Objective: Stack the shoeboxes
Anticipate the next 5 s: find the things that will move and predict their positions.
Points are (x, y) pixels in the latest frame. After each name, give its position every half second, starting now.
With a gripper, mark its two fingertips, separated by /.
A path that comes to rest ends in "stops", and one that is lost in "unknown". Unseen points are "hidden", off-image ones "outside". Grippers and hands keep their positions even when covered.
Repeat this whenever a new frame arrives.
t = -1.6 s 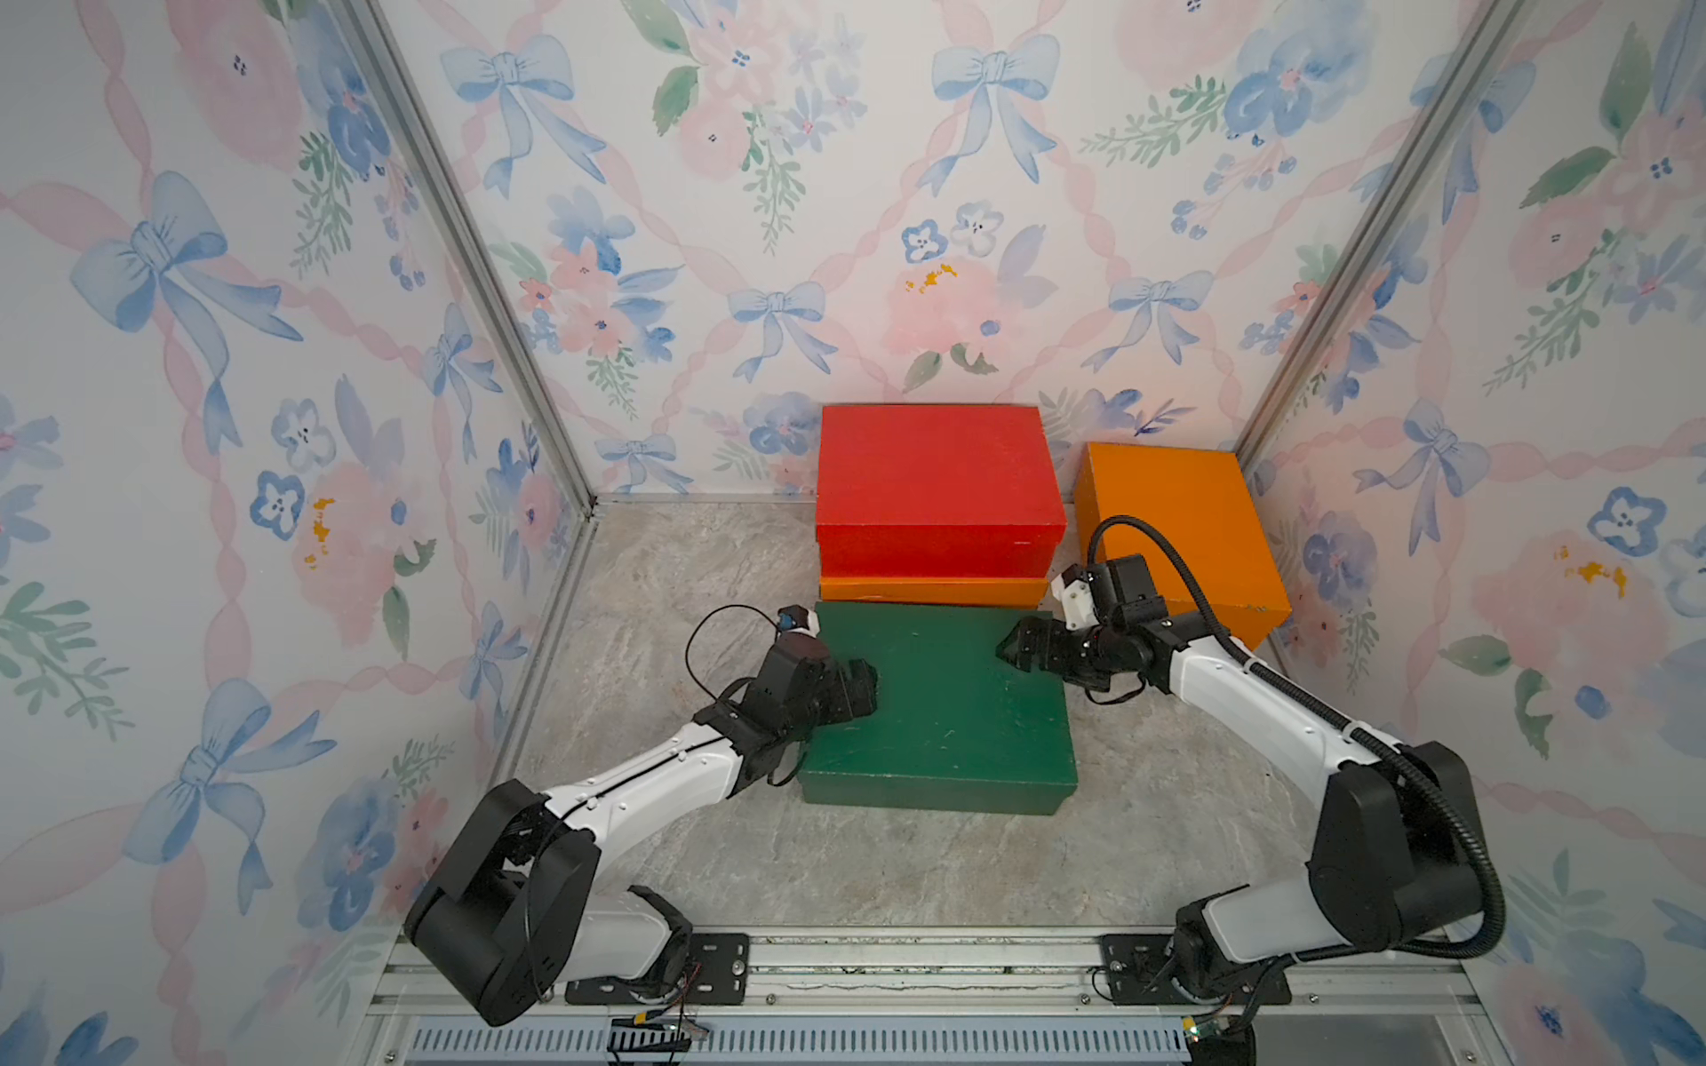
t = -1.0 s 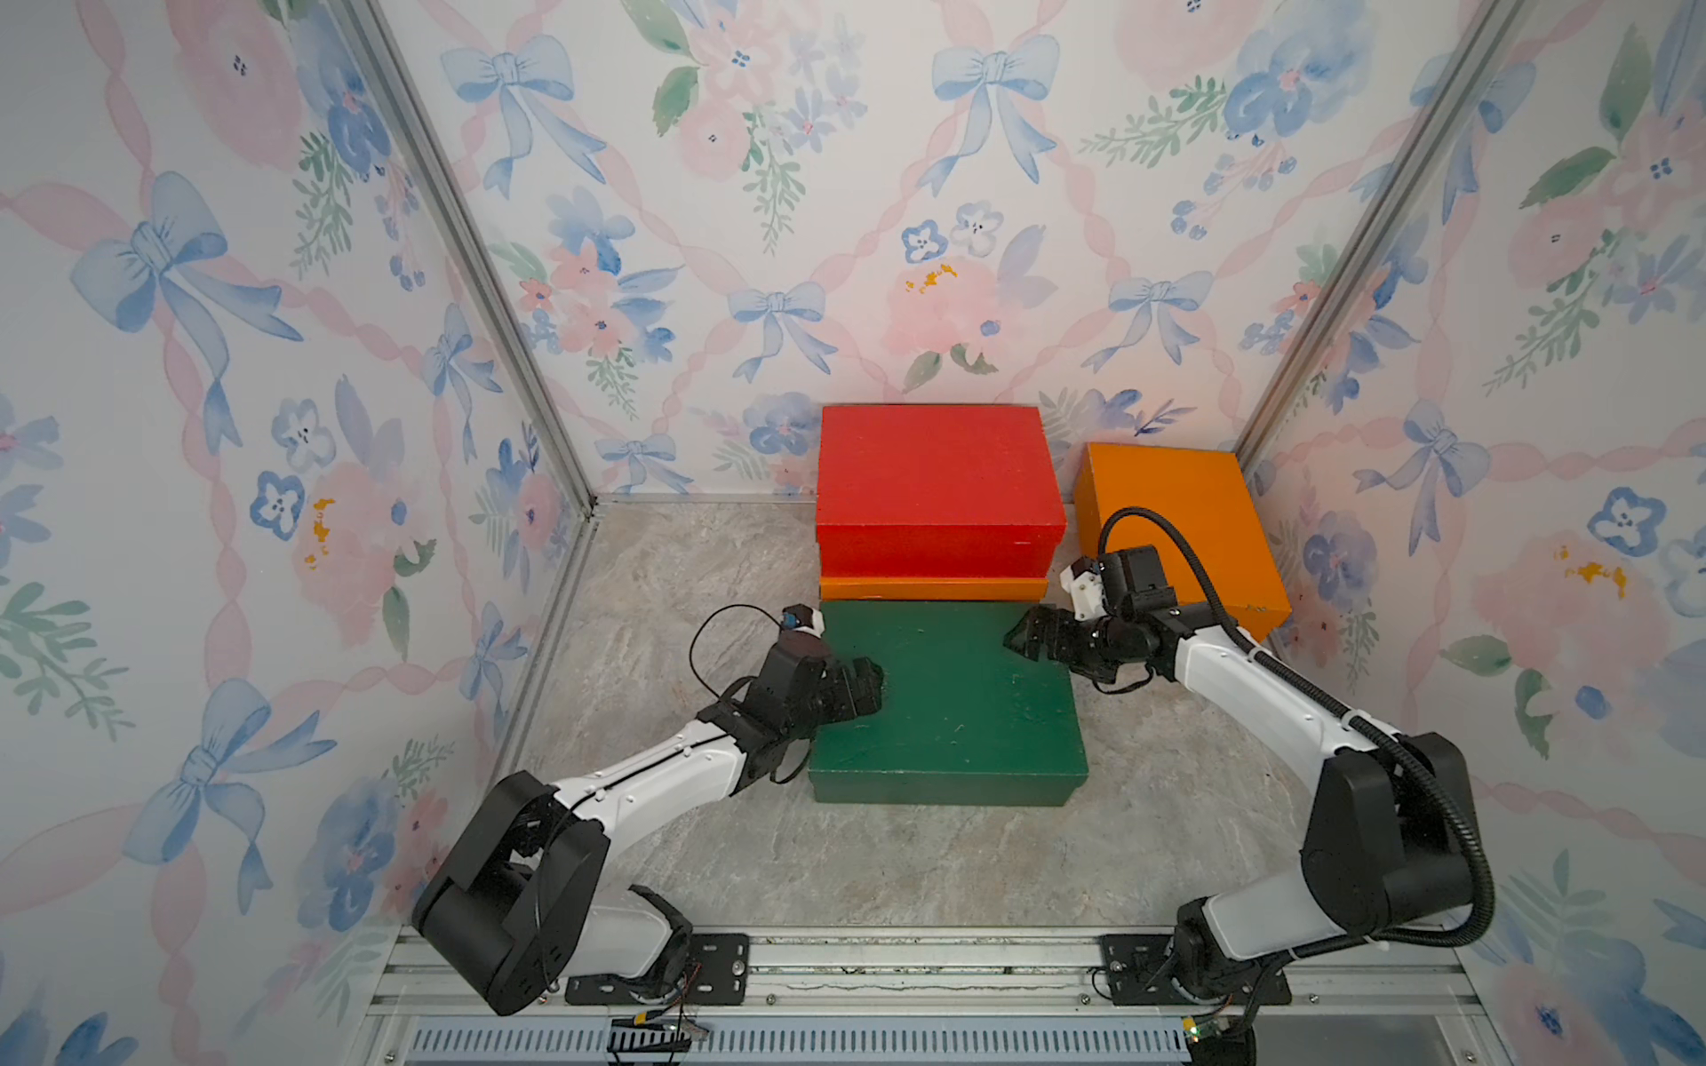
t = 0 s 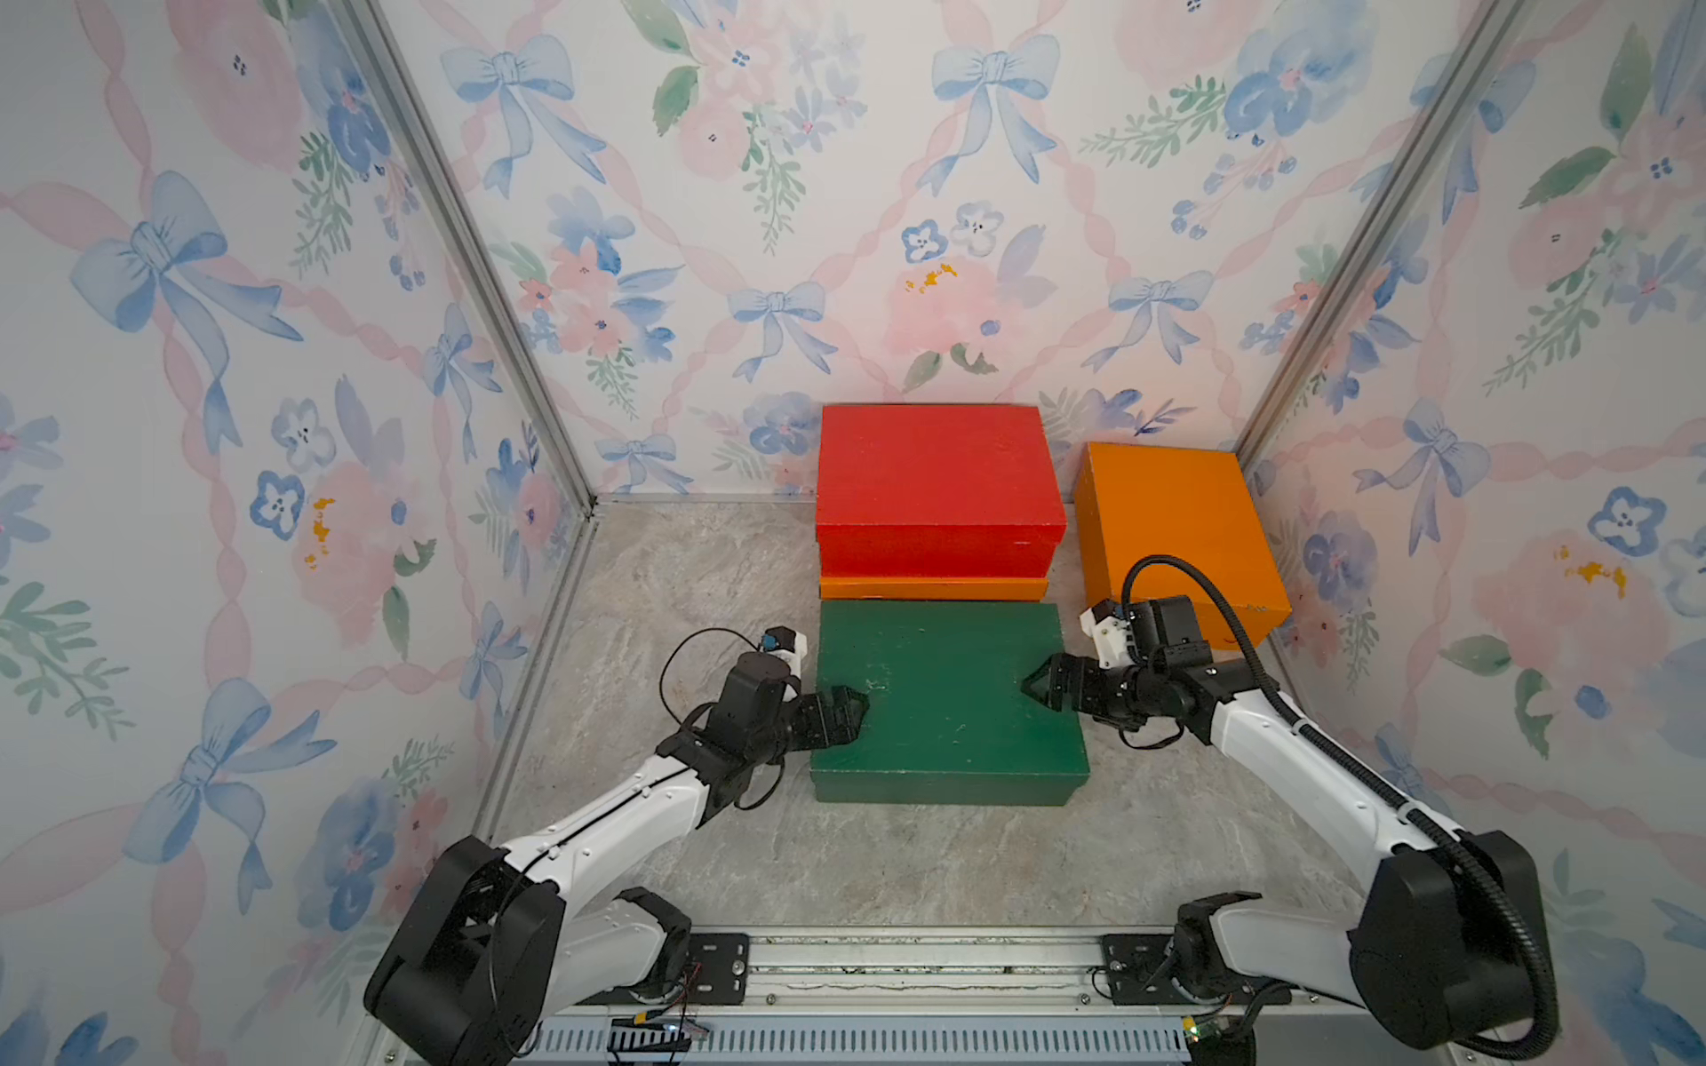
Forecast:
green shoebox: (949, 704) (945, 701) (940, 699) (937, 699) (936, 701) (938, 697) (943, 688) (949, 680) (952, 658) (954, 637) (953, 618)
robot's left gripper: (809, 709)/(865, 702) (816, 713)/(871, 708) (815, 712)/(870, 707) (816, 712)/(868, 706) (814, 716)/(867, 710) (814, 712)/(866, 706) (818, 709)/(870, 703) (823, 696)/(876, 690) (822, 674)/(878, 668) (821, 657)/(879, 652) (818, 641)/(878, 637)
robot's right gripper: (1026, 686)/(1078, 703) (1007, 696)/(1056, 711) (1003, 689)/(1047, 705) (1000, 688)/(1045, 701) (1000, 692)/(1045, 705) (1001, 686)/(1048, 698) (1006, 680)/(1054, 691) (1014, 669)/(1063, 680) (1019, 650)/(1069, 660) (1024, 635)/(1074, 644) (1025, 618)/(1076, 626)

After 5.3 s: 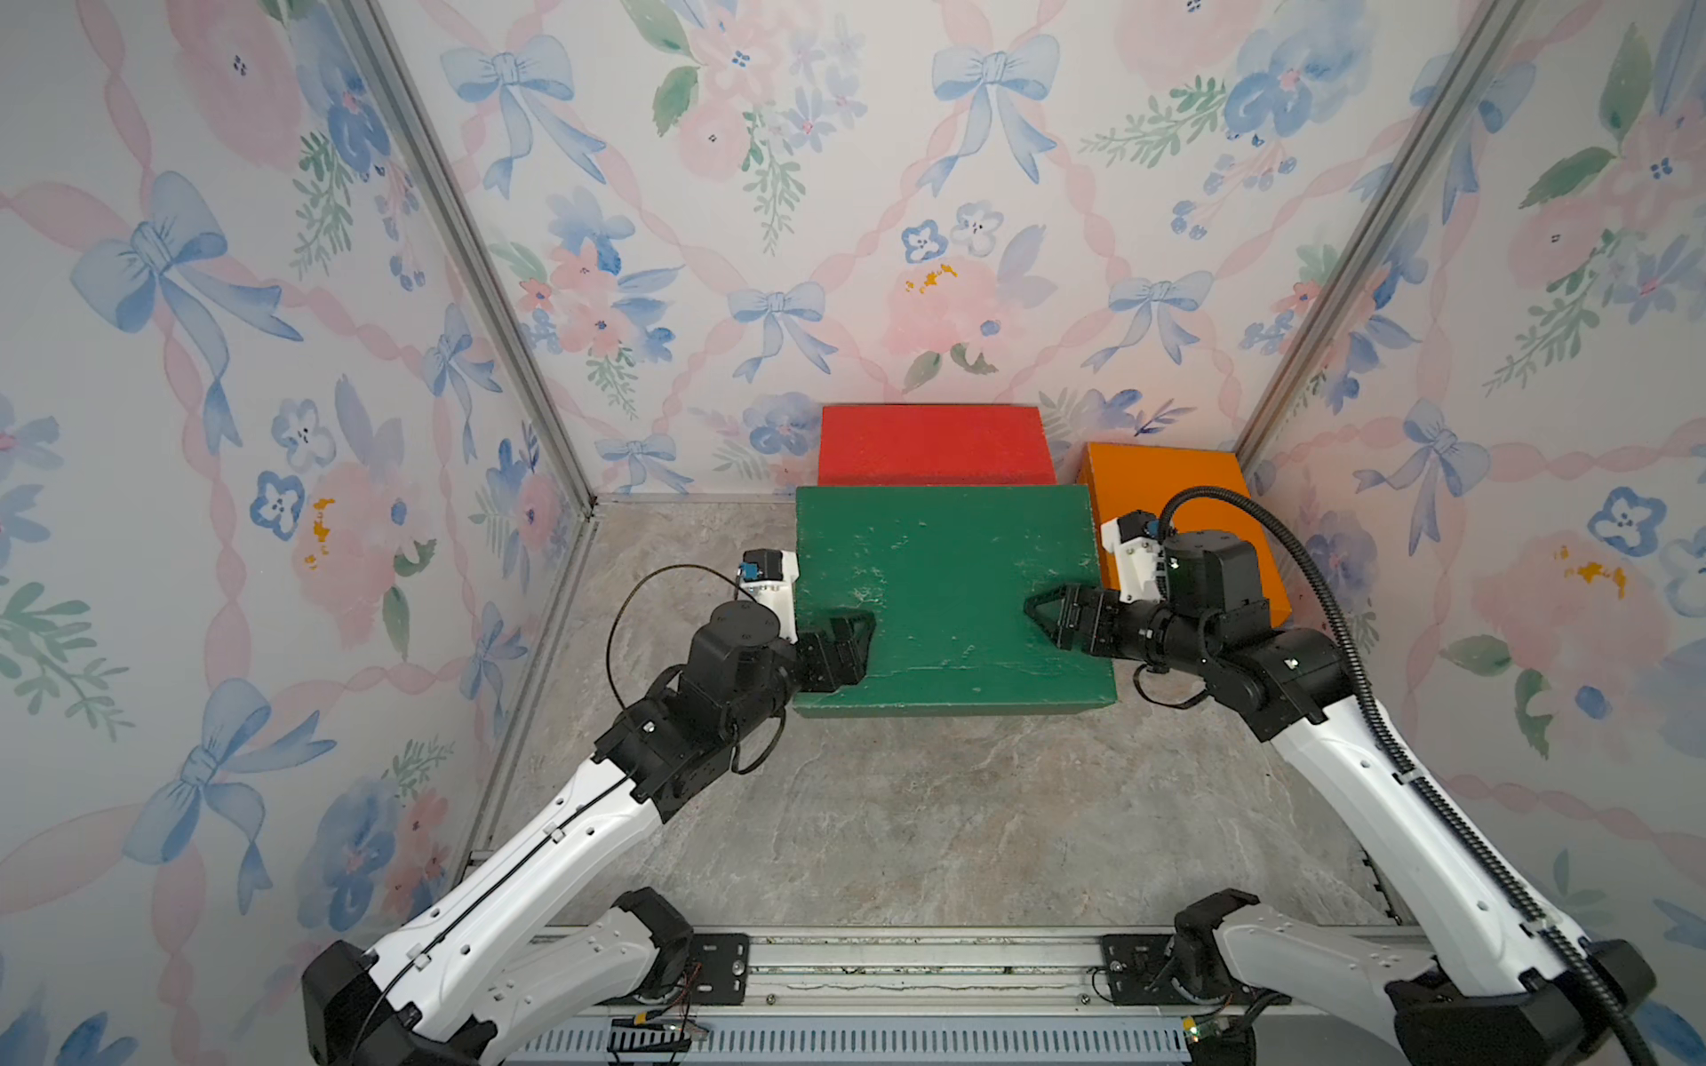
green shoebox: (952, 602) (954, 578) (960, 555) (962, 536) (960, 522) (962, 494) (961, 461) (960, 427) (958, 405) stops
robot's left gripper: (814, 623)/(875, 620) (814, 600)/(877, 597) (820, 581)/(884, 576) (823, 557)/(889, 551) (824, 544)/(890, 538) (823, 512)/(890, 504) (823, 479)/(891, 470) (823, 444)/(888, 434) (826, 418)/(889, 406) stops
robot's right gripper: (1026, 607)/(1077, 614) (1030, 591)/(1081, 598) (1034, 566)/(1087, 574) (1036, 541)/(1091, 550) (1033, 532)/(1083, 543) (1035, 501)/(1085, 513) (1038, 469)/(1087, 483) (1036, 434)/(1083, 451) (1037, 402)/(1081, 422) (1028, 394)/(1069, 416) (1028, 388)/(1068, 411)

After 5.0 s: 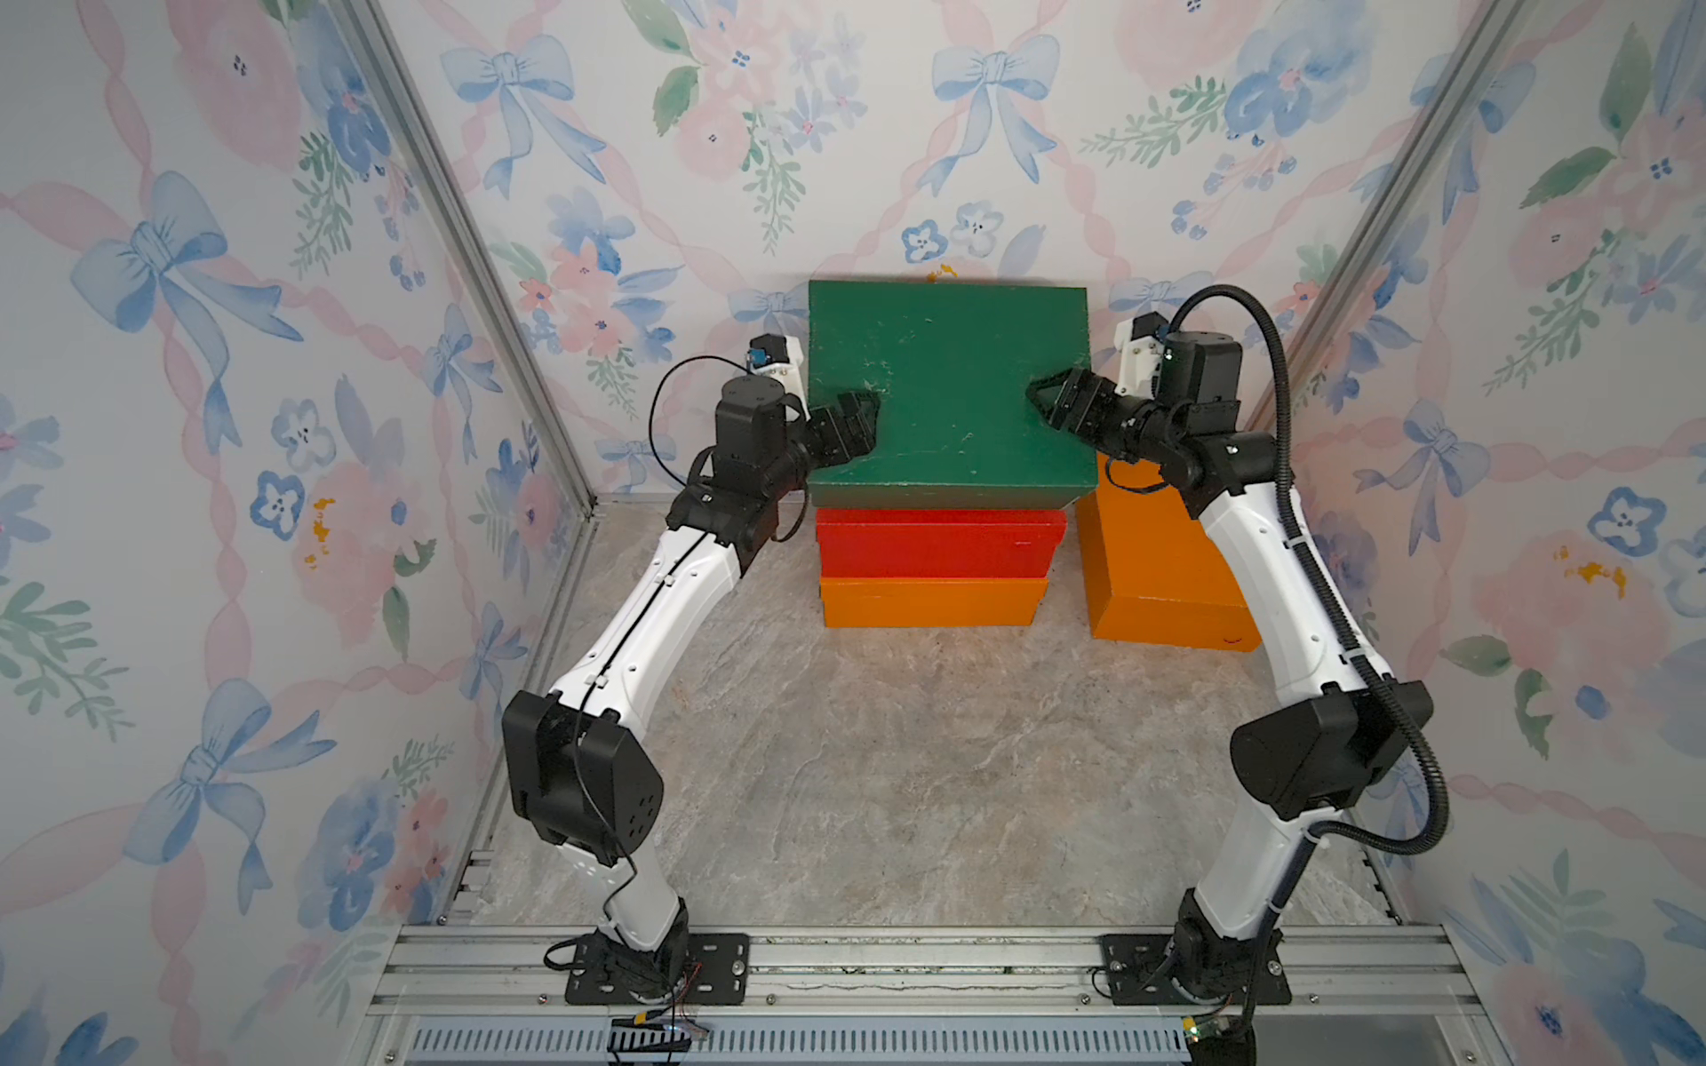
green shoebox: (952, 397) (953, 402) (954, 408) (952, 408) (949, 410) (947, 411) (949, 413) (947, 413) (946, 413) (946, 430) (946, 437)

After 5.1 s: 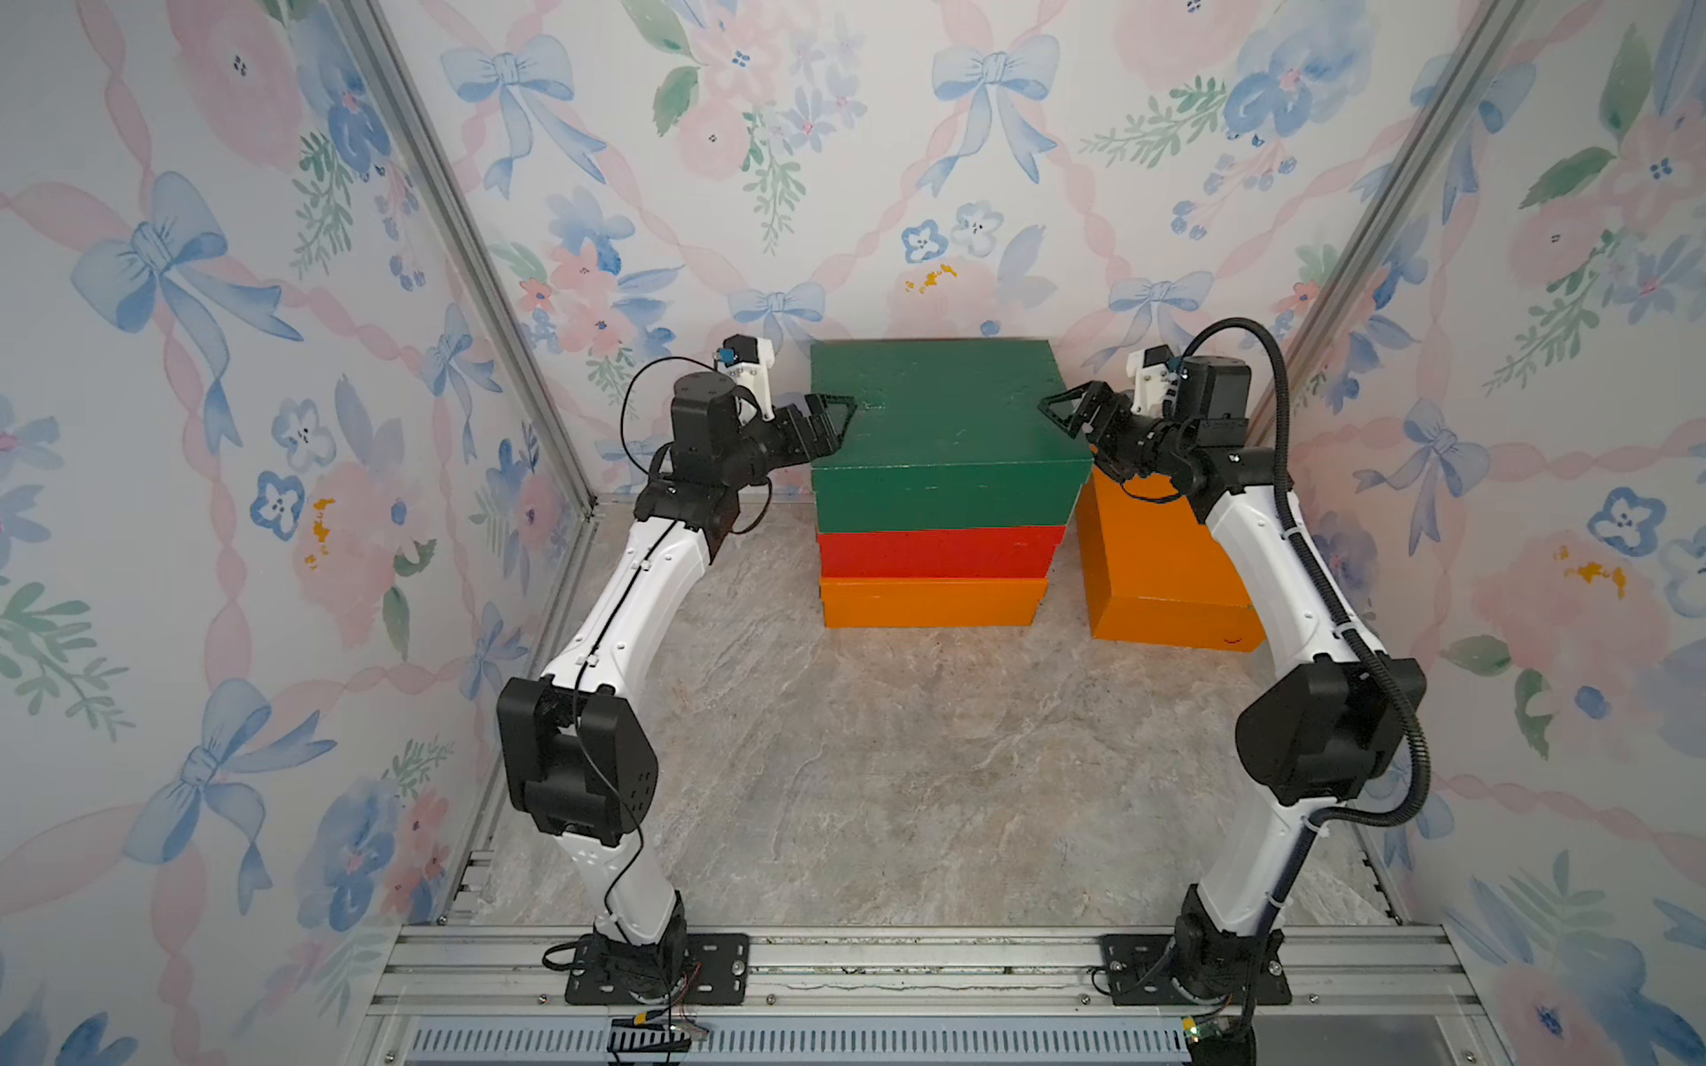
robot's left gripper: (801, 415)/(852, 402) (805, 448)/(858, 438) (810, 458)/(862, 446) (812, 441)/(864, 429) (812, 434)/(863, 421) (811, 432)/(862, 418) (805, 436)/(856, 422) (781, 435)/(832, 418) (736, 483)/(795, 467) (732, 568)/(787, 552) (746, 594)/(803, 581)
robot's right gripper: (1047, 402)/(1079, 437) (1062, 417)/(1095, 451) (1060, 427)/(1092, 459) (1053, 438)/(1086, 469) (1047, 442)/(1081, 472) (1047, 442)/(1080, 472) (1048, 442)/(1081, 473) (1076, 441)/(1110, 473) (1134, 470)/(1178, 507) (1176, 533)/(1221, 576) (1164, 549)/(1211, 589)

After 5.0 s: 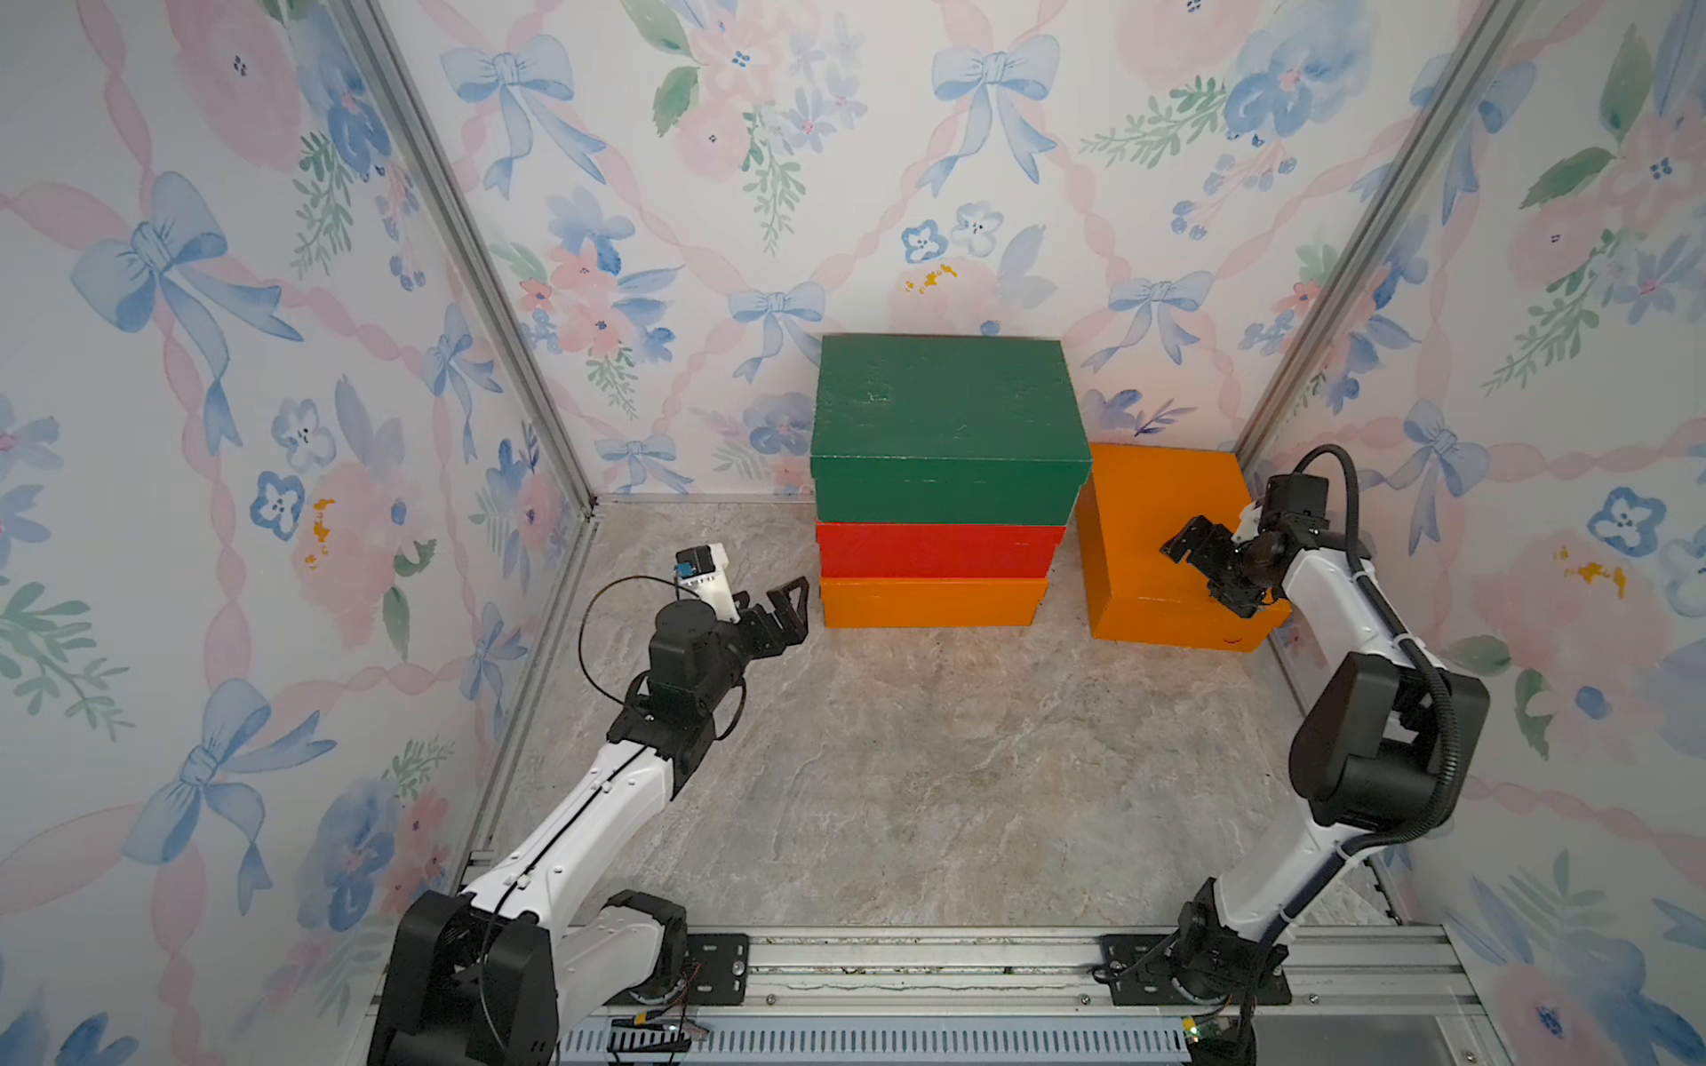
orange shoebox: (1176, 546) (1176, 546) (1176, 546) (1175, 546) (1173, 546) (1169, 547) (1165, 552) (1165, 568) (1168, 582) stops
robot's right gripper: (1165, 549)/(1212, 589) (1151, 551)/(1202, 587) (1145, 558)/(1199, 589) (1135, 566)/(1191, 594) (1131, 570)/(1188, 597) (1126, 572)/(1184, 598) (1101, 581)/(1159, 603) (1078, 595)/(1135, 617) (1104, 603)/(1161, 631) (1122, 597)/(1180, 627) (1138, 600)/(1199, 630)

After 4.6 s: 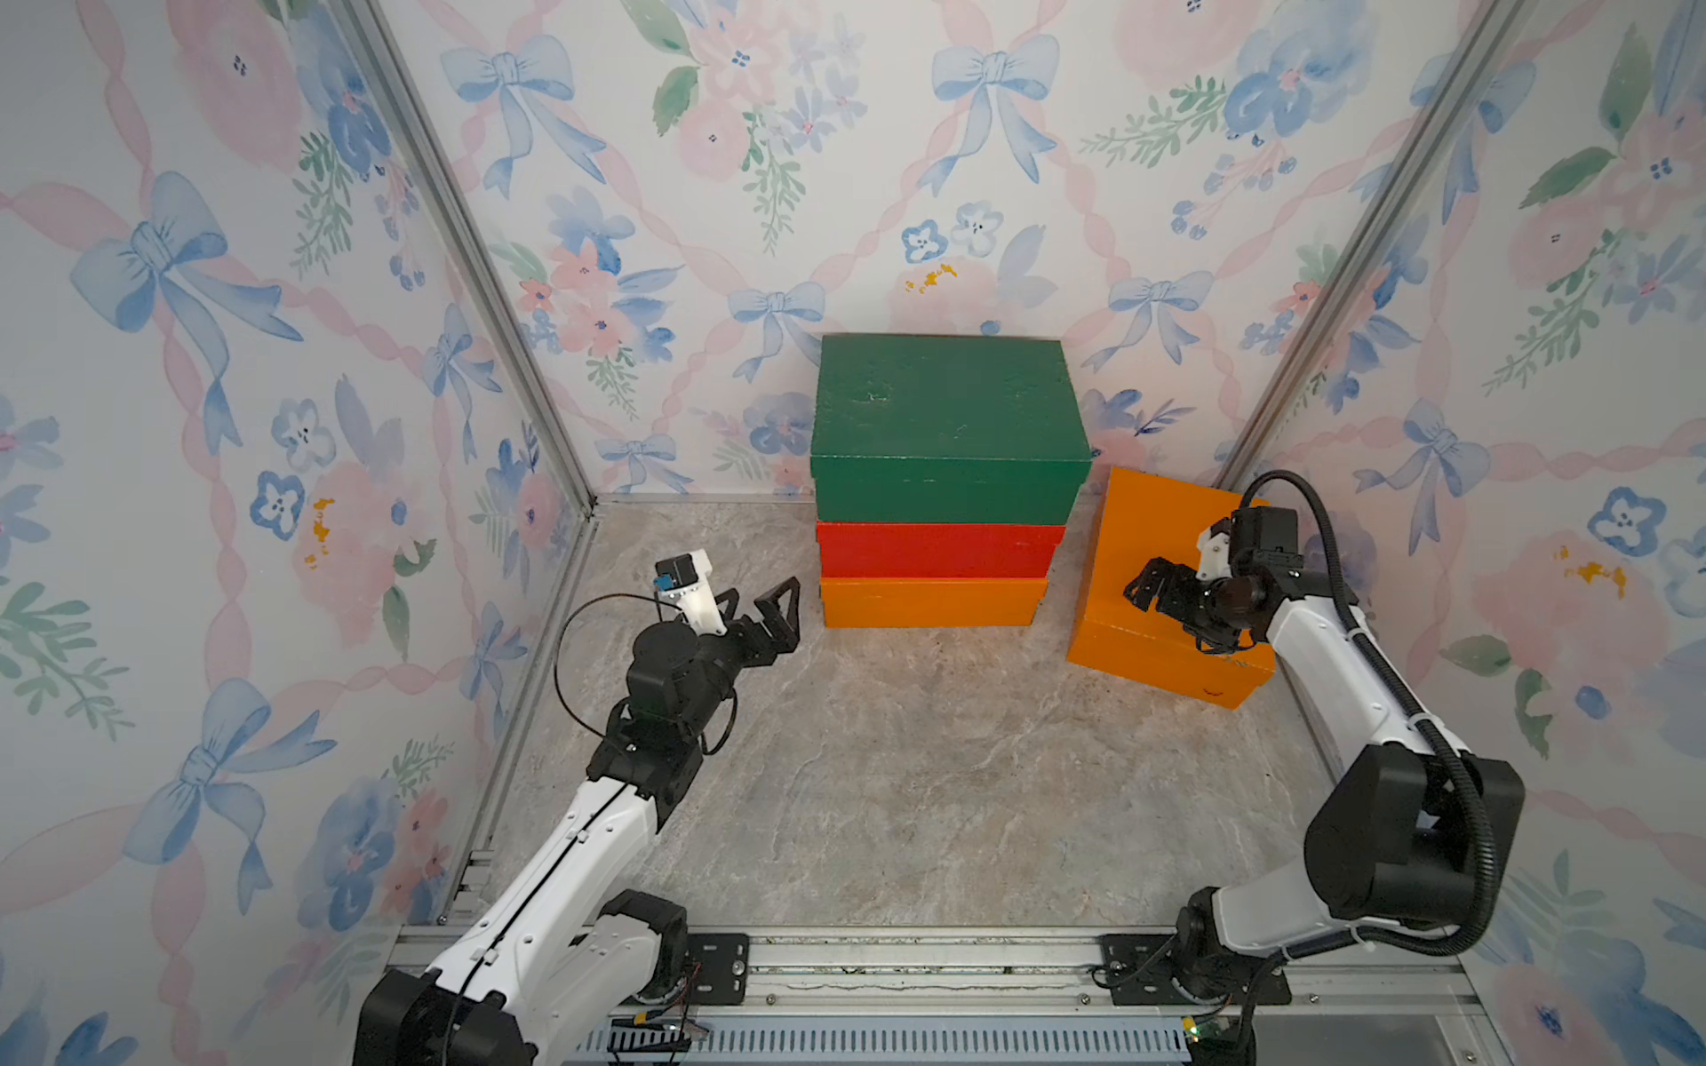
orange shoebox: (1178, 584) (1177, 584) (1175, 584) (1169, 586) (1151, 609) (1145, 667) (1090, 692) (1032, 696) (979, 695) (952, 693) (952, 693)
robot's right gripper: (1130, 592)/(1188, 623) (1137, 604)/(1199, 633) (1118, 608)/(1182, 631) (1086, 615)/(1150, 631) (1038, 626)/(1101, 635) (977, 648)/(1038, 650) (917, 669)/(977, 665) (854, 672)/(914, 667) (783, 666)/(844, 664) (766, 652)/(825, 649) (873, 582)/(932, 580)

